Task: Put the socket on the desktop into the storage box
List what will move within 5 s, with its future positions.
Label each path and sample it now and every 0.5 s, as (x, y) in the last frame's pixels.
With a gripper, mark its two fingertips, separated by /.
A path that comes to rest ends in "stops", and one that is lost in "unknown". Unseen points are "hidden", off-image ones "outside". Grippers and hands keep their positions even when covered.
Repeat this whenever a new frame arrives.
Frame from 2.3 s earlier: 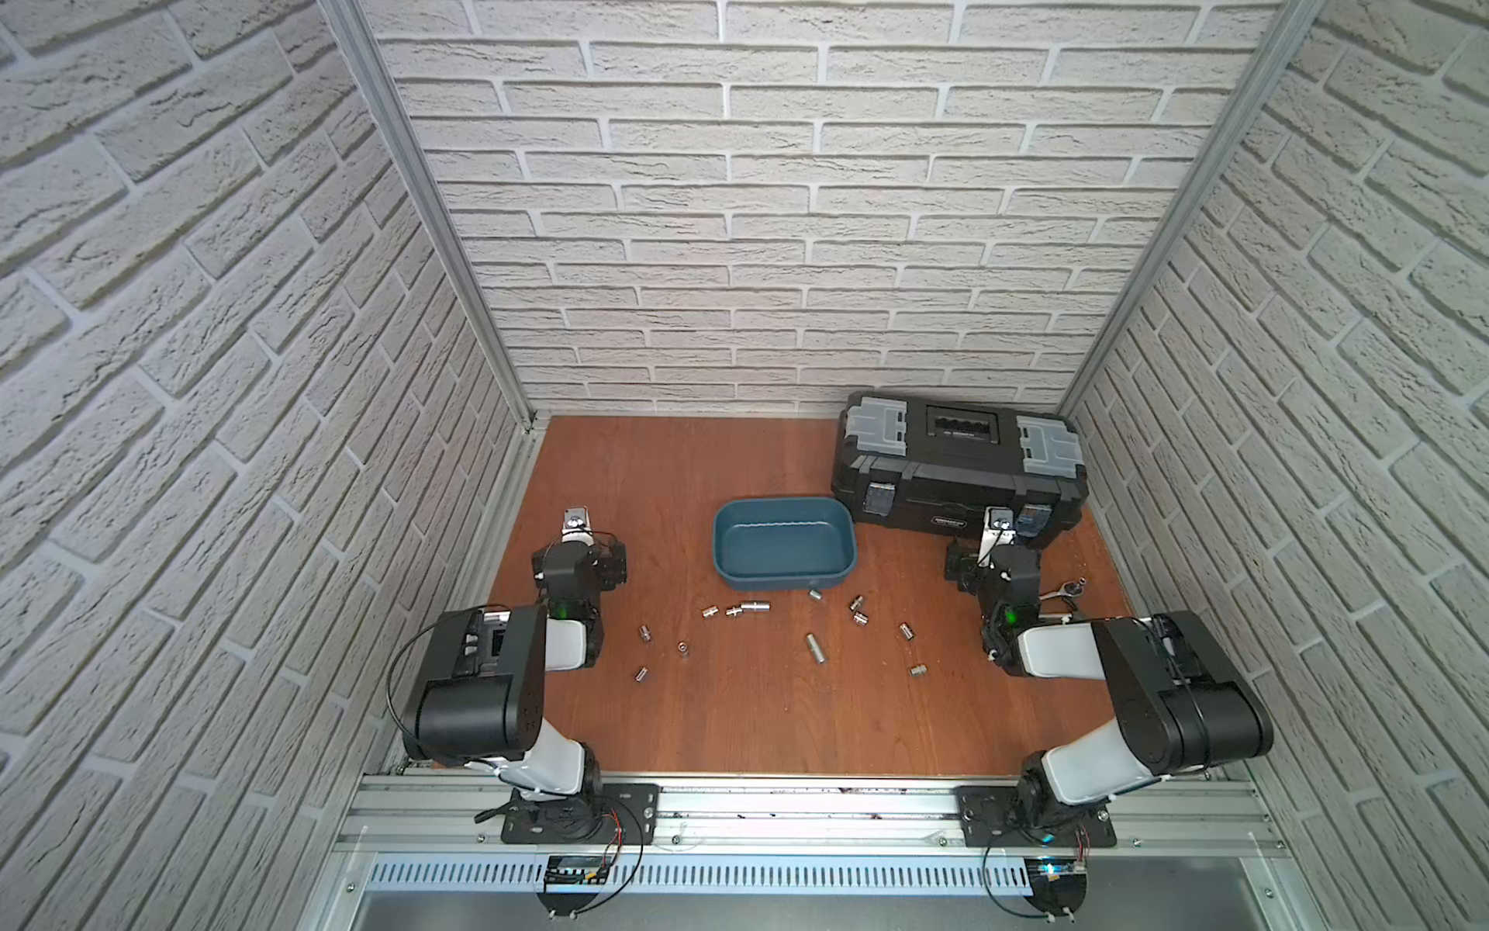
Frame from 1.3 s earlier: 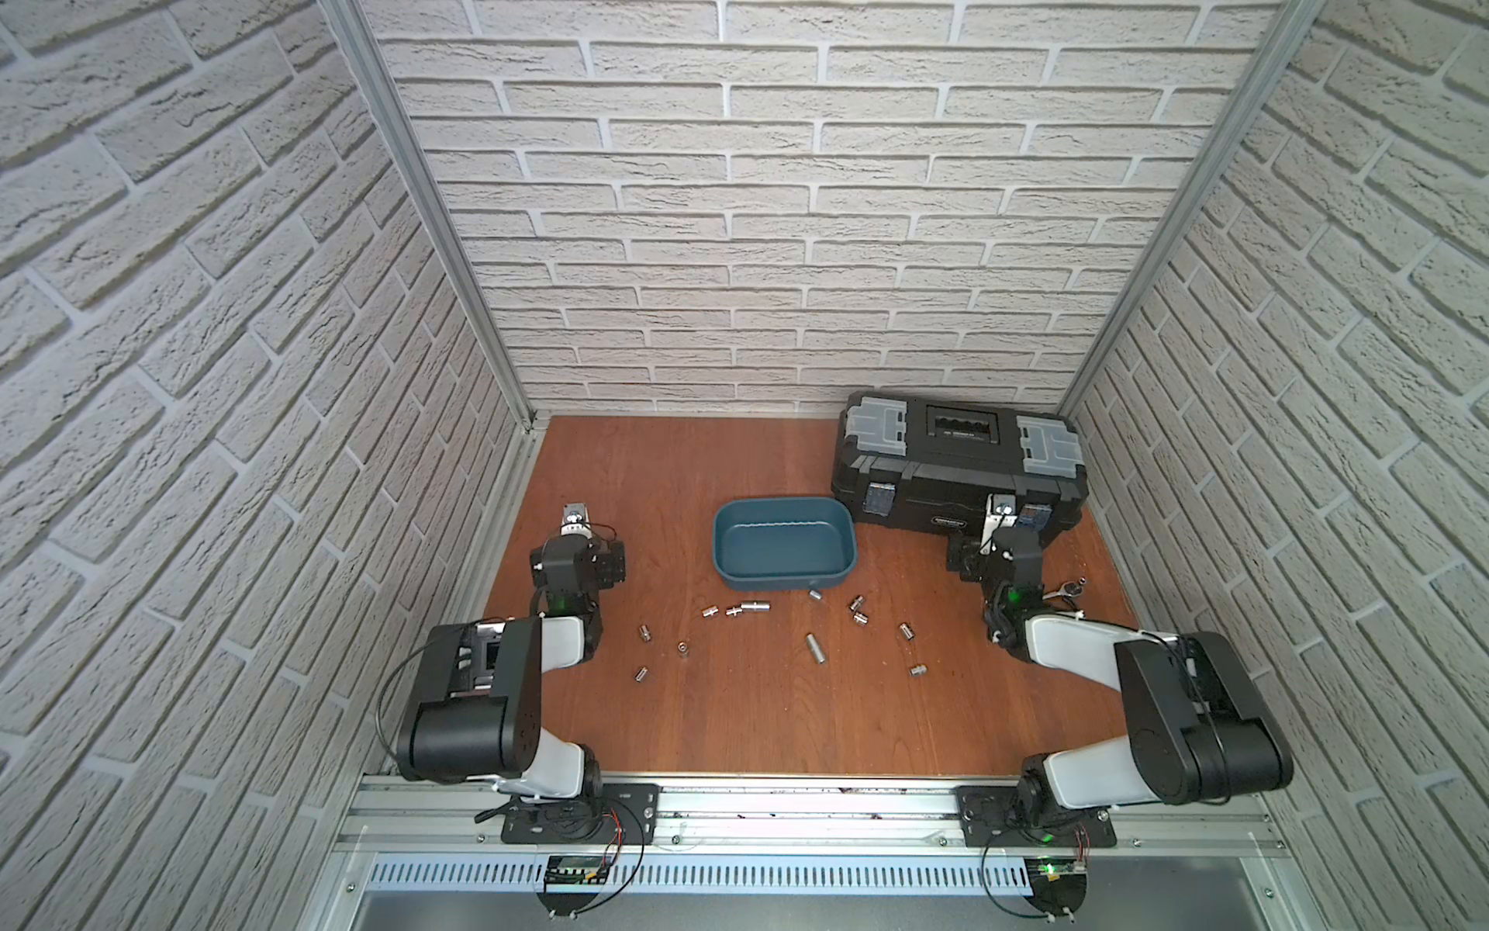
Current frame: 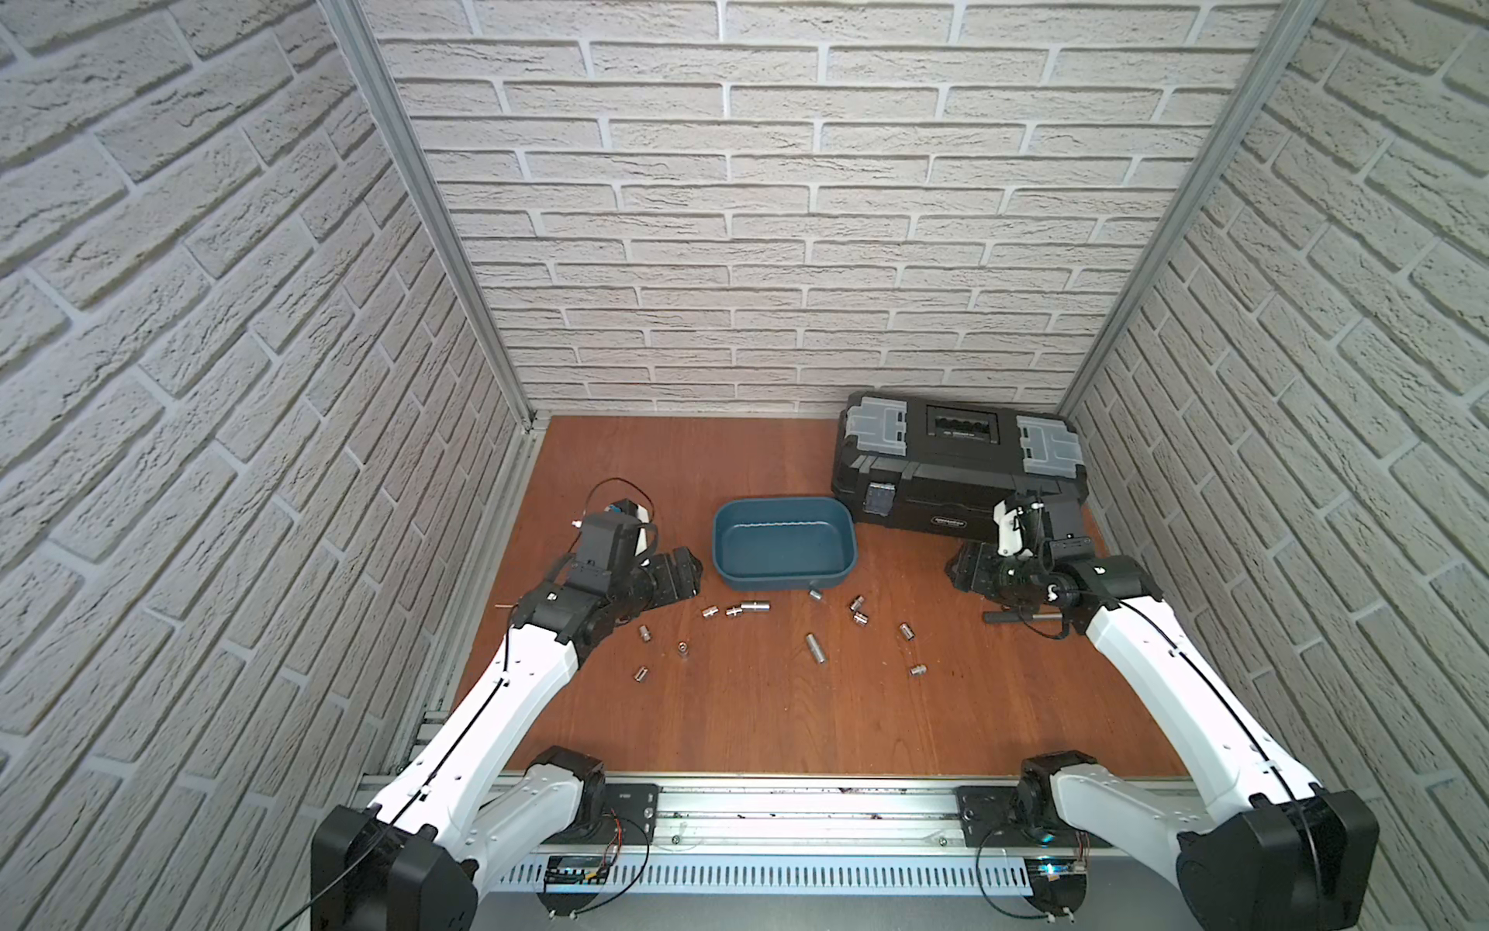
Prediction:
robot's left gripper: (650, 582)/(700, 567) (717, 617)/(756, 613) (732, 622)/(772, 619) (733, 625)/(774, 622) (731, 629)/(772, 624) (728, 632)/(769, 627) (720, 626)/(763, 619) (690, 611)/(732, 596) (681, 606)/(722, 587) (676, 606)/(716, 586) (672, 617)/(712, 596)
robot's right gripper: (946, 568)/(985, 582) (916, 611)/(948, 613) (901, 626)/(929, 625) (895, 630)/(918, 628) (892, 632)/(910, 630) (895, 635)/(906, 634) (890, 625)/(901, 624) (863, 576)/(874, 574) (828, 552)/(839, 551) stops

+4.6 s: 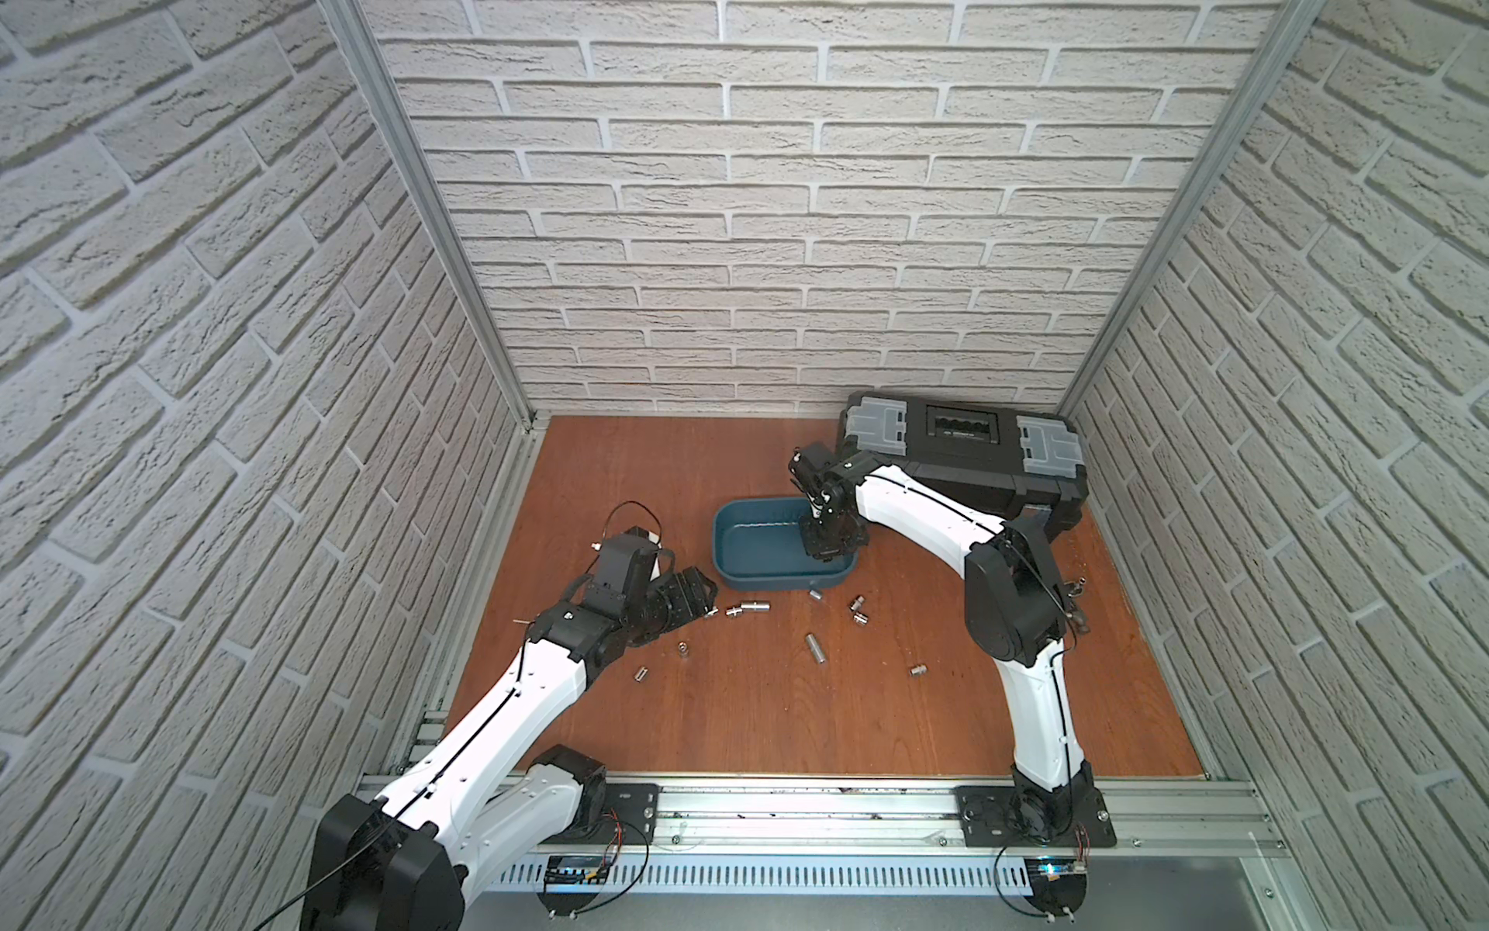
robot's left gripper: (675, 609)/(715, 589) (671, 618)/(711, 597) (667, 623)/(707, 601) (654, 633)/(694, 610) (625, 645)/(663, 621) (625, 638)/(653, 622) (631, 640)/(654, 629) (637, 639)/(652, 631) (641, 634)/(650, 630) (647, 612)/(656, 607) (657, 589)/(667, 584)
robot's right gripper: (819, 555)/(830, 553) (823, 560)/(833, 558) (821, 560)/(836, 558) (821, 557)/(838, 554) (807, 559)/(827, 554) (793, 618)/(813, 610) (799, 633)/(819, 627) stops

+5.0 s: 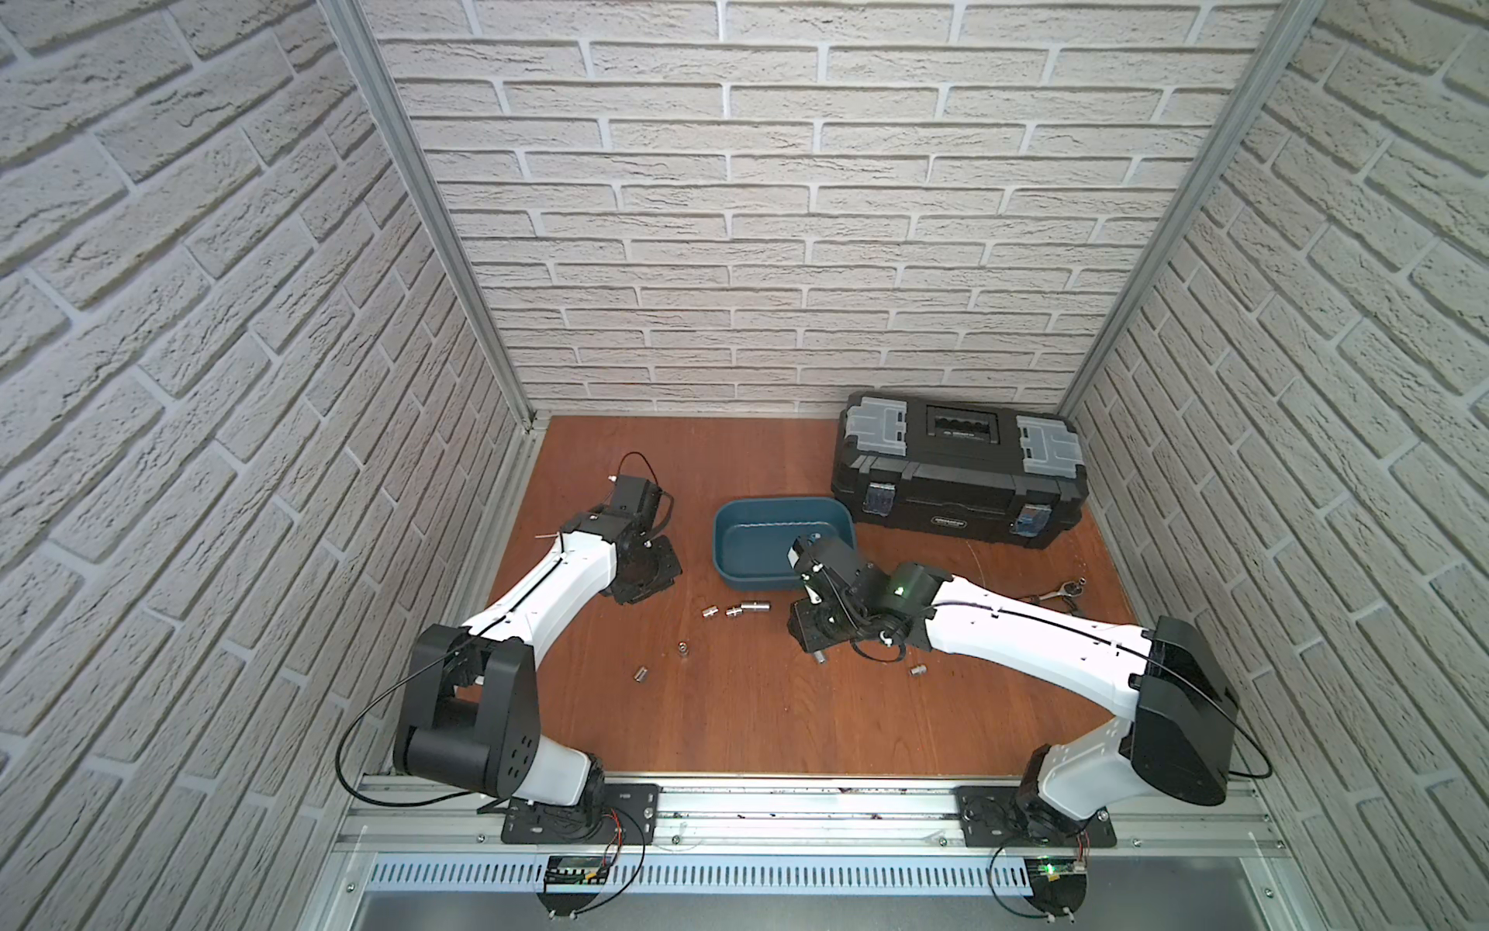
robot's left gripper: (659, 586)/(668, 582) (689, 555)/(698, 551) (729, 526)/(738, 523) (749, 542)/(758, 540) (749, 558)/(758, 557) (741, 560)/(761, 558) (735, 533)/(763, 530) (731, 577)/(762, 573) (764, 619)/(801, 620) (781, 626)/(818, 631) (777, 632)/(814, 636)
robot's right gripper: (789, 629)/(809, 623) (788, 627)/(810, 620) (795, 617)/(818, 611) (805, 624)/(828, 618) (806, 624)/(829, 619) (807, 624)/(830, 619) (820, 615)/(849, 611) (855, 617)/(885, 616) (910, 652)/(945, 658) (908, 666)/(939, 674) (906, 666)/(929, 673)

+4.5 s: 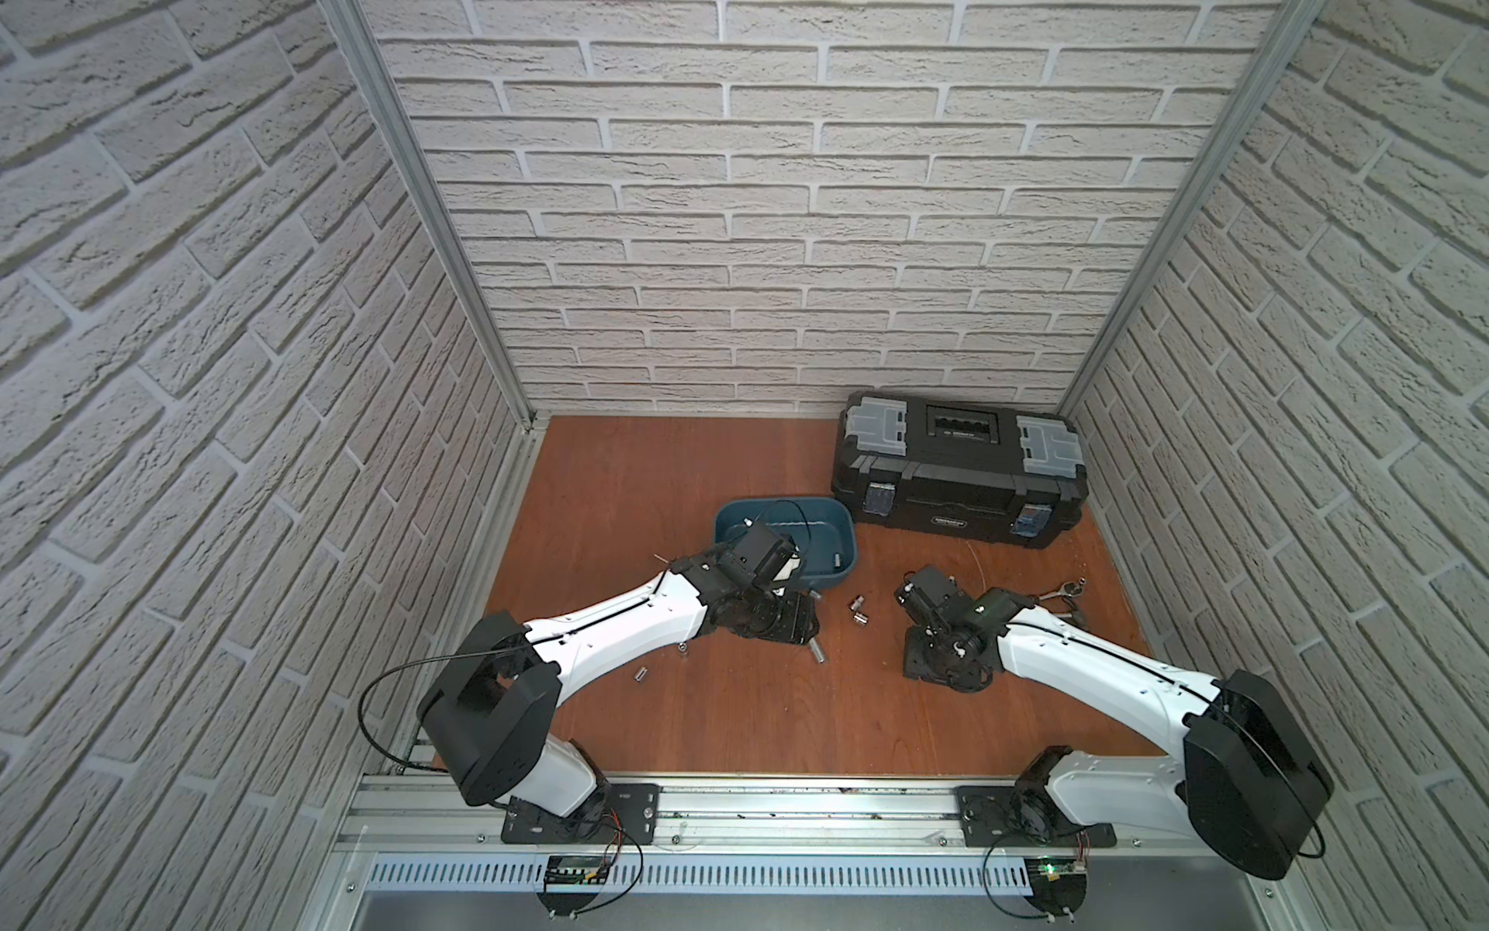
robot's left gripper: (781, 626)/(818, 631) (777, 632)/(814, 636) (773, 639)/(810, 643) (773, 640)/(810, 643) (767, 645)/(804, 648) (766, 643)/(803, 646) (735, 616)/(772, 613) (689, 608)/(726, 598) (671, 620)/(708, 607) (662, 629)/(699, 613) (654, 637)/(690, 618)
robot's right gripper: (909, 667)/(940, 674) (906, 667)/(929, 673) (906, 666)/(925, 671) (907, 667)/(920, 671) (904, 670)/(921, 675) (904, 672)/(914, 675) (879, 628)/(888, 630) (837, 572)/(846, 573) (804, 544)/(813, 546) stops

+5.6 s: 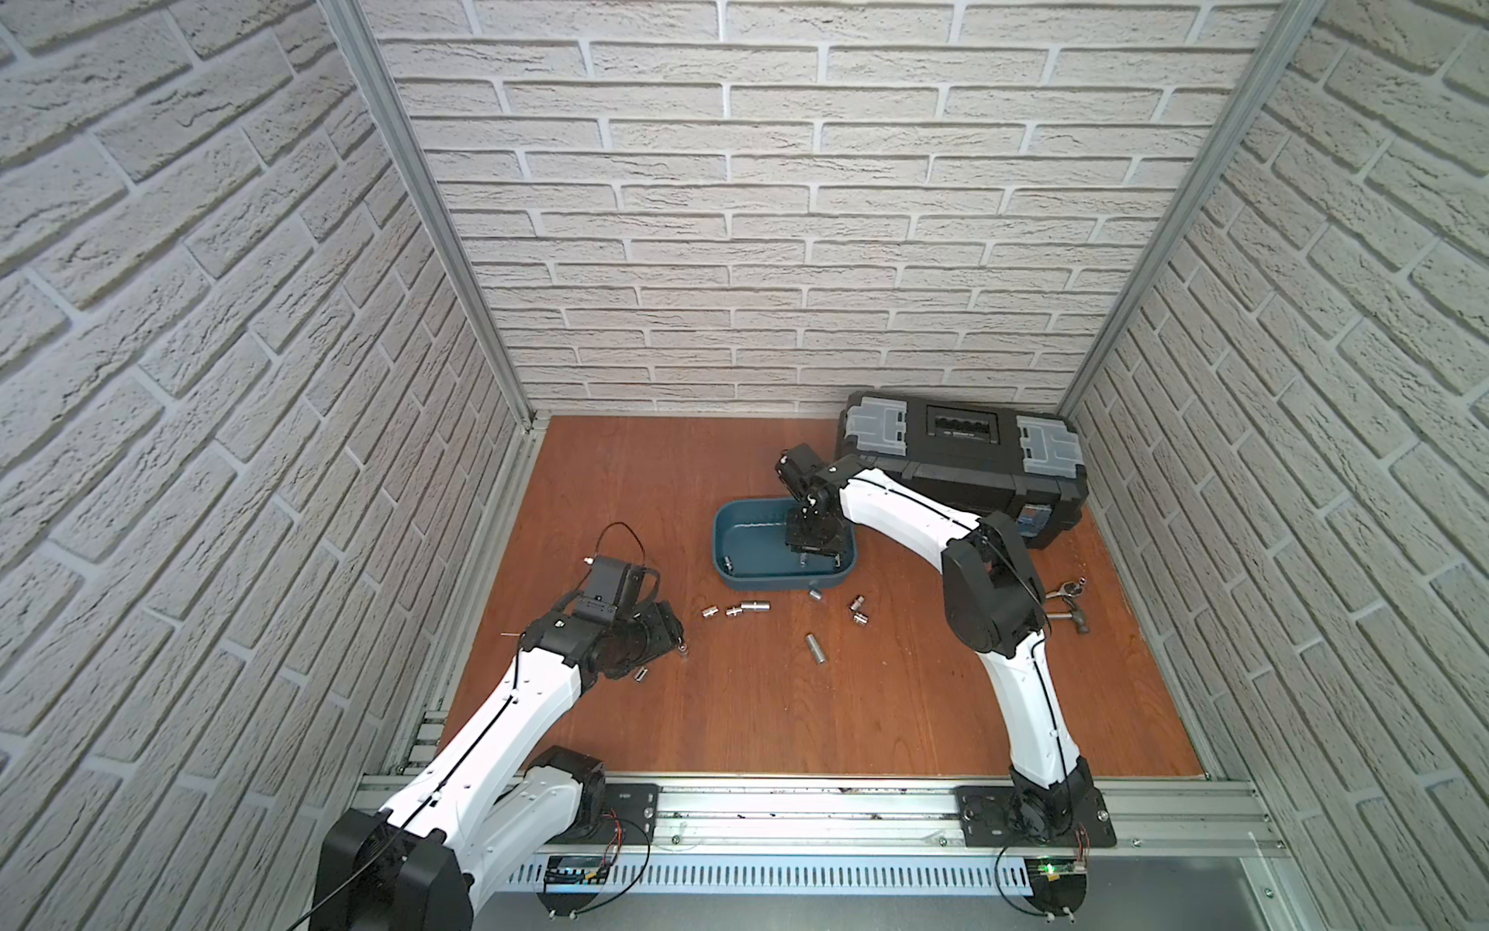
robot's left gripper: (644, 650)/(681, 629) (635, 652)/(672, 632) (624, 663)/(658, 644) (627, 676)/(654, 660) (633, 677)/(655, 664) (635, 680)/(653, 669) (634, 681)/(656, 667) (636, 684)/(657, 668) (638, 685)/(653, 673) (638, 685)/(650, 676) (639, 646)/(651, 638)
robot's right gripper: (799, 549)/(816, 552) (798, 540)/(818, 542) (812, 592)/(834, 591) (821, 614)/(842, 614) stops

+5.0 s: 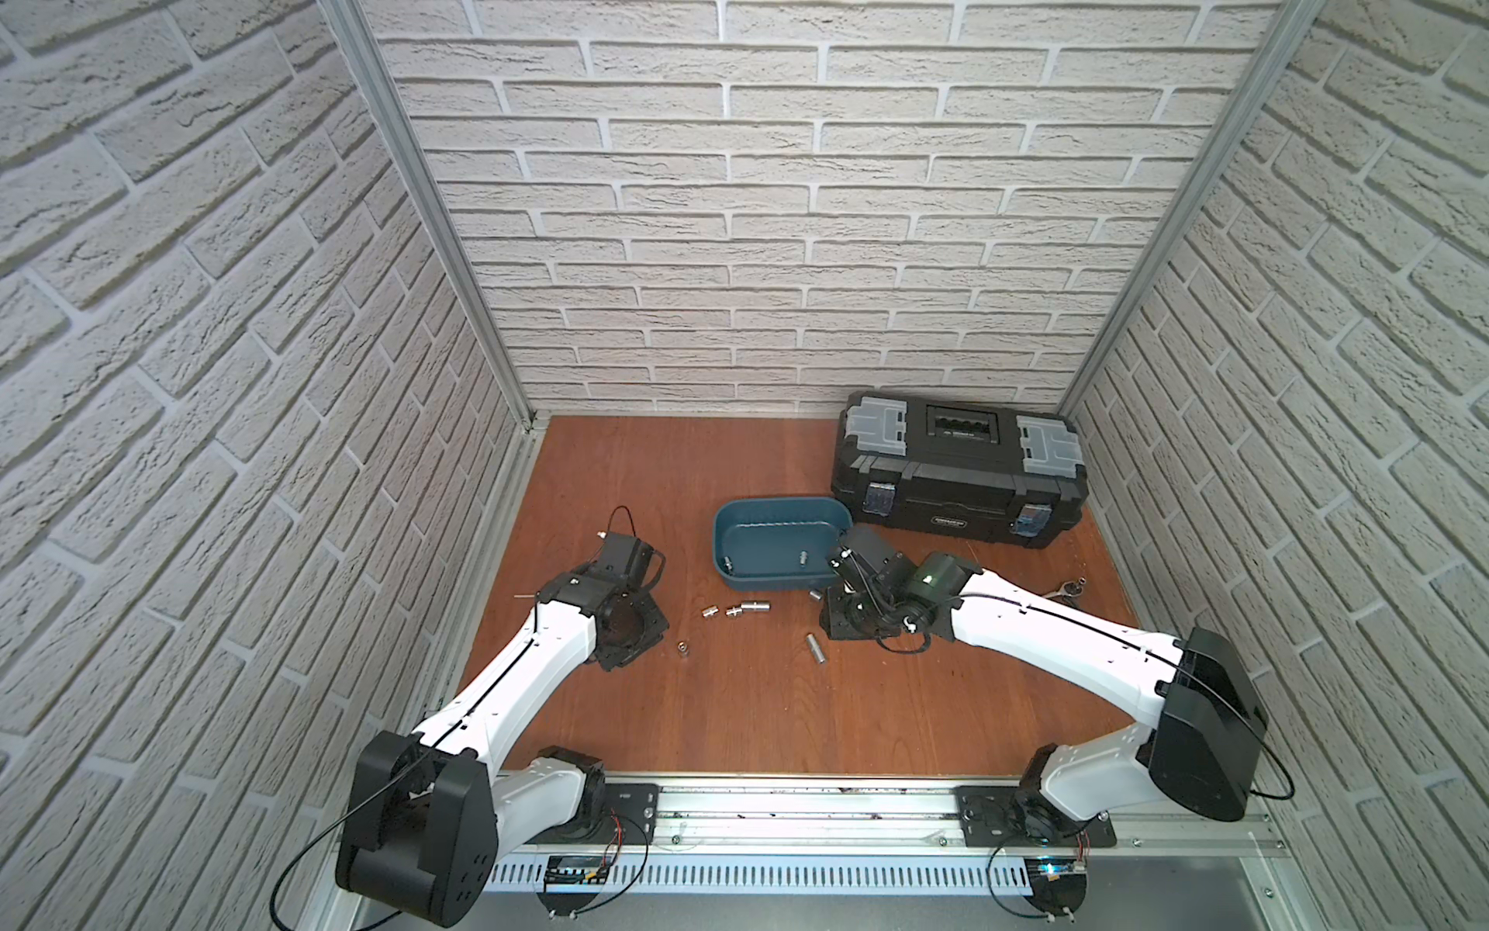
robot's left gripper: (639, 646)/(651, 637) (659, 600)/(671, 593) (698, 554)/(710, 548) (724, 533)/(736, 527) (743, 541)/(754, 537) (746, 550)/(757, 546) (745, 550)/(760, 545) (745, 547)/(767, 540) (729, 543)/(761, 537) (696, 617)/(731, 610) (687, 646)/(722, 636)
robot's right gripper: (820, 623)/(842, 622) (793, 616)/(816, 614) (782, 609)/(806, 607) (777, 602)/(802, 600) (789, 612)/(814, 610) (797, 613)/(822, 612) (803, 618)/(828, 617) (810, 616)/(835, 616) (820, 620)/(847, 620) (820, 631)/(846, 630) (813, 636)/(838, 635)

